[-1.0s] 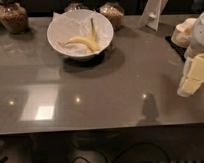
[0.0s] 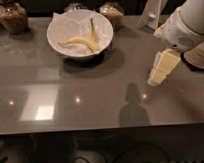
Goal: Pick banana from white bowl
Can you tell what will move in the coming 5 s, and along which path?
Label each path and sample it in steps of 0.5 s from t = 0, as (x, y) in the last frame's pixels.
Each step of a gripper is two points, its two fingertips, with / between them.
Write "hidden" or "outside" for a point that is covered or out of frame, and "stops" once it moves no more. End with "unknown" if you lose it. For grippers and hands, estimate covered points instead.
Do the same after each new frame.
robot gripper: (155, 82)/(151, 84) (137, 76)/(134, 78) (127, 69)/(123, 70) (110, 58)/(107, 59) (97, 51)/(94, 51) (88, 48)/(86, 46) (86, 46)/(84, 44) (84, 45)/(82, 42) (81, 47)/(80, 43) (79, 46)/(79, 41) (78, 46)/(79, 39)

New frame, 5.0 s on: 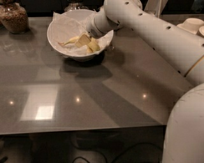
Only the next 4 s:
curved yellow banana: (82, 42) (82, 42) (82, 42) (82, 43) (81, 41) (81, 38) (86, 37) (93, 36) (100, 32)
white bowl: (80, 35) (80, 35) (80, 35) (80, 35) (81, 35) (81, 36) (83, 37) (86, 39) (87, 39)
green-stemmed banana: (92, 37) (92, 37) (92, 37) (92, 37) (92, 38) (93, 38) (94, 40) (97, 43) (98, 44)
white paper liner: (79, 35) (79, 35) (79, 35) (79, 35) (79, 35) (80, 36) (81, 38) (84, 40) (85, 41)
robot gripper: (78, 46)/(79, 39) (77, 50)/(80, 40) (79, 50)/(82, 41) (79, 48)/(81, 42) (79, 46)/(81, 40) (79, 42)/(81, 36) (83, 41)/(85, 35) (89, 39)/(91, 33) (95, 34)/(96, 29)

